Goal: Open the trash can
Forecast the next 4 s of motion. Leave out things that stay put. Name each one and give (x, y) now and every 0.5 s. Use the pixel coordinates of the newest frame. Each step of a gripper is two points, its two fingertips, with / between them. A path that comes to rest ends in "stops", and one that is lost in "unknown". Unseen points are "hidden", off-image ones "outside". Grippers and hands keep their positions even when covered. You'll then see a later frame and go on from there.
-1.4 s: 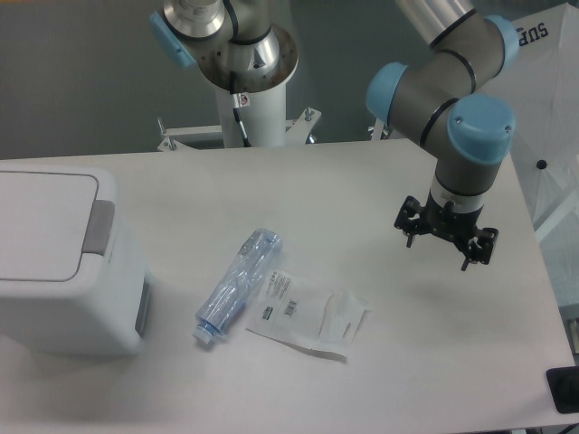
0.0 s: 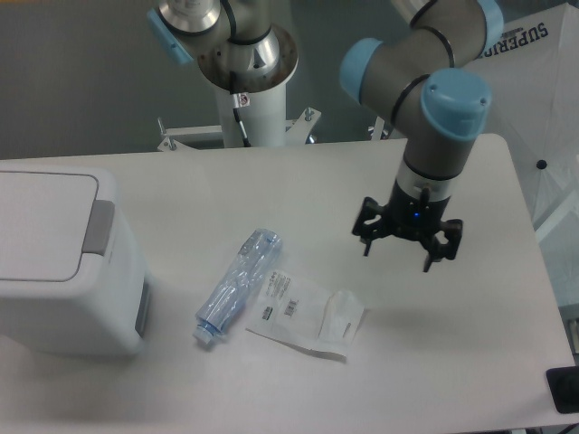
gripper: (428, 266)/(373, 253) (340, 265)/(279, 254) (241, 248)/(173, 232) (181, 240)/(112, 220) (171, 243)/(105, 223) (174, 249)/(108, 230) (171, 250)/(106, 230) (173, 256)/(108, 236) (178, 263)/(109, 243)

